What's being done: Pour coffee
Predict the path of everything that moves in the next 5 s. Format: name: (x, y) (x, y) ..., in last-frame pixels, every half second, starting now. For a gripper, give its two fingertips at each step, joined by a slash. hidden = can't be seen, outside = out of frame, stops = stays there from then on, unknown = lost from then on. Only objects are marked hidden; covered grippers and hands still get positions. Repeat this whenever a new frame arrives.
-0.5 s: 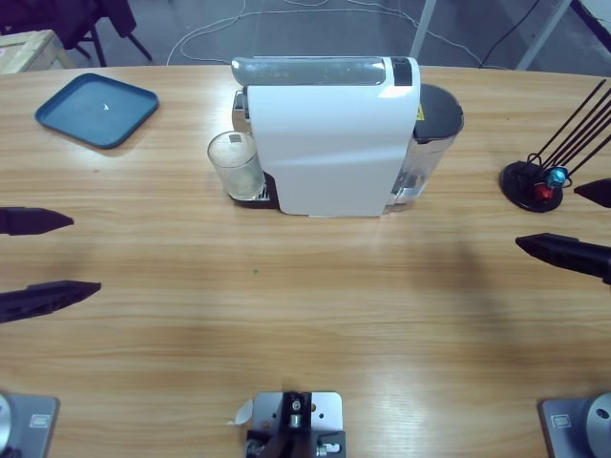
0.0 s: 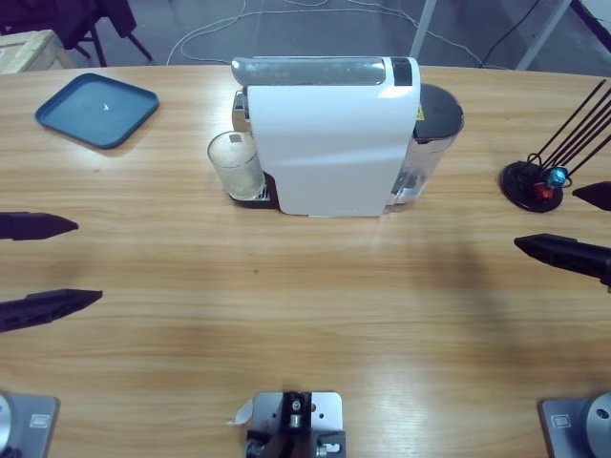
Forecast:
clear glass cup: (238, 166) (238, 166) (238, 166) (238, 166) (238, 166) (238, 166) (238, 166) (238, 166) (238, 166) (206, 150) (126, 108)
left gripper: (78, 226)/(103, 293) (80, 226)/(105, 293) (82, 226)/(106, 292) (76, 172)/(103, 242) (142, 139)/(162, 196) (191, 125)/(204, 175) (211, 125)/(223, 174) (226, 128)/(237, 177) (235, 132)/(247, 177) (199, 117)/(217, 155) (116, 77)/(139, 101)
right gripper: (572, 193)/(514, 240) (570, 195)/(512, 241) (568, 197)/(510, 242) (566, 198)/(508, 242) (549, 206)/(490, 250) (533, 214)/(478, 256) (528, 213)/(474, 255) (525, 211)/(471, 252) stops

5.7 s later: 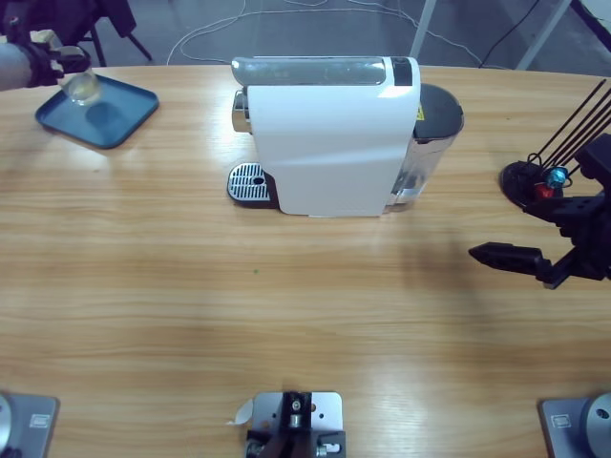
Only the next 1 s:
clear glass cup: (75, 77) (82, 90) (85, 94)
left gripper: (72, 52)/(91, 63) (78, 65)/(96, 77) (55, 54)/(85, 86)

